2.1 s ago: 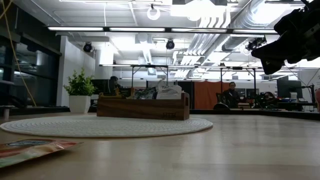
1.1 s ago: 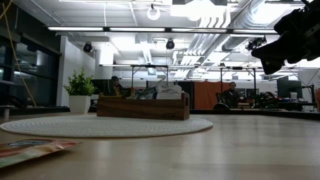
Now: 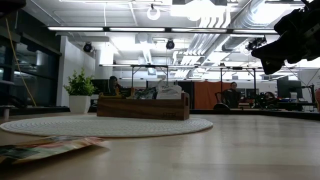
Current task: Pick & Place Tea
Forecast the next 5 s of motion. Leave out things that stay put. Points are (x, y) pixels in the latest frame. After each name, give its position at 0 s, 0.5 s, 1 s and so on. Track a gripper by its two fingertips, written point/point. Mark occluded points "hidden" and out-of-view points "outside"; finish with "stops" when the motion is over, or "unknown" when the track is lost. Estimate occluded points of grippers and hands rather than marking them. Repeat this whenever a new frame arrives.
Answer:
yellow tea packet: (45, 148) (53, 147) (52, 136) (57, 92) (90, 75) (123, 59) (146, 49) (127, 61) (118, 84) (118, 108) (118, 108)
robot's left gripper: outside outside outside (33, 37)/(33, 37) (100, 20)/(100, 20) (164, 24)/(164, 24) (143, 32)/(143, 32) (117, 44)/(117, 44) (121, 56)/(121, 56) (123, 60)/(123, 60) (115, 53)/(115, 53)

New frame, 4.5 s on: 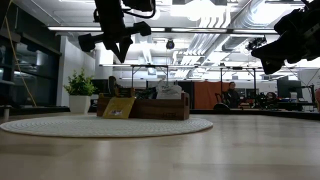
yellow tea packet: (118, 108) (118, 108) (118, 108) (118, 108) (118, 108) (118, 108) (118, 108) (118, 108) (119, 107) (120, 106) (120, 89)
robot's left gripper: (123, 60)/(123, 60) (115, 53)/(115, 53) (79, 56)/(79, 56) (72, 87)/(72, 87) (85, 90)/(85, 90) (94, 93)/(94, 93) (98, 101)/(99, 98) (105, 107)/(108, 105) (112, 111)/(114, 109) (116, 108)/(116, 108) (116, 89)/(116, 89)

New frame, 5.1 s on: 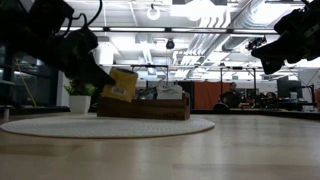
yellow tea packet: (120, 85) (114, 73) (117, 82) (124, 91) (122, 94) stops
robot's left gripper: (116, 83)/(116, 83) (109, 71)/(109, 71) (112, 80)/(112, 80) (119, 92)/(119, 92) (119, 95)/(119, 95) (120, 89)/(121, 90) (125, 69)/(126, 69) (127, 28)/(126, 25) (115, 19)/(115, 19) (103, 40)/(103, 40) (85, 38)/(85, 38)

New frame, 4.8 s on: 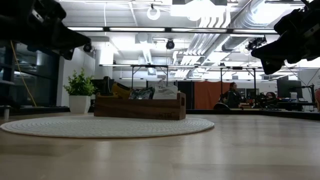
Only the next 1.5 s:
robot's left gripper: (90, 39)/(90, 39) (78, 31)/(78, 31) (75, 42)/(75, 42) (75, 46)/(75, 46)

